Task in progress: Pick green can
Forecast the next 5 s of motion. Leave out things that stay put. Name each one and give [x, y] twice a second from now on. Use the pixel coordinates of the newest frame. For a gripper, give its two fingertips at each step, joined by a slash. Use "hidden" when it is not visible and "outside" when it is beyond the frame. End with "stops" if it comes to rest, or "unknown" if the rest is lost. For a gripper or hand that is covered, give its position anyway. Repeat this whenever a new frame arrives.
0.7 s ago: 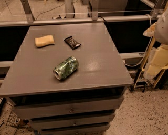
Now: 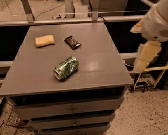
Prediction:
green can: [66, 68] [66, 68] [66, 68] [66, 68] [66, 68] [66, 68] [66, 68] [66, 68] [65, 67] [66, 64] [69, 59]
robot gripper: [137, 71]/[131, 31] [128, 68]/[119, 30] [119, 65]/[107, 29] [105, 58]/[90, 23] [89, 57]/[68, 26] [79, 62]/[55, 33] [76, 69]/[53, 43] [73, 74]/[51, 50] [69, 74]/[55, 57] [67, 72]/[60, 61] [70, 67]/[64, 57]

